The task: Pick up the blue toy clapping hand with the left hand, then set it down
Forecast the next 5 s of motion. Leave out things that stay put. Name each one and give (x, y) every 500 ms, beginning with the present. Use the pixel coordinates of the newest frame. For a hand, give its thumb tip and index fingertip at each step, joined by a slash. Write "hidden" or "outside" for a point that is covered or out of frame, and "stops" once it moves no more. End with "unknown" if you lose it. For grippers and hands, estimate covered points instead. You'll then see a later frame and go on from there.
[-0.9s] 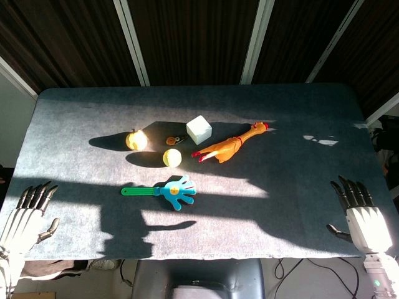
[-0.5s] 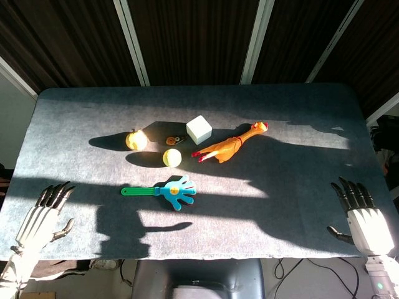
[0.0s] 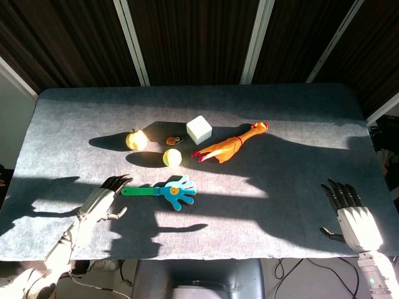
blue toy clapping hand with green handle: (166, 192) (166, 192) (166, 192) (165, 190) (163, 182) (150, 168) (147, 173) (134, 156) (144, 170) (154, 190) (154, 194)
left robot hand: (127, 208)/(133, 179) (147, 202)/(152, 178) (157, 198)/(162, 183) (159, 194)/(163, 183) (156, 188)/(160, 178) (143, 178)/(144, 166) (139, 183)/(142, 170) (129, 171)/(130, 159) (137, 180)/(139, 167) (147, 195)/(150, 183) (147, 199)/(150, 185)
right robot hand: (320, 229)/(321, 184) (319, 229)/(320, 184) (322, 228)/(323, 184) (323, 228)/(325, 184) (322, 230)/(323, 184) (323, 229)/(325, 184) (320, 230)/(322, 185) (325, 227)/(329, 181) (324, 228)/(328, 183) (323, 230)/(326, 184) (322, 231)/(324, 185)

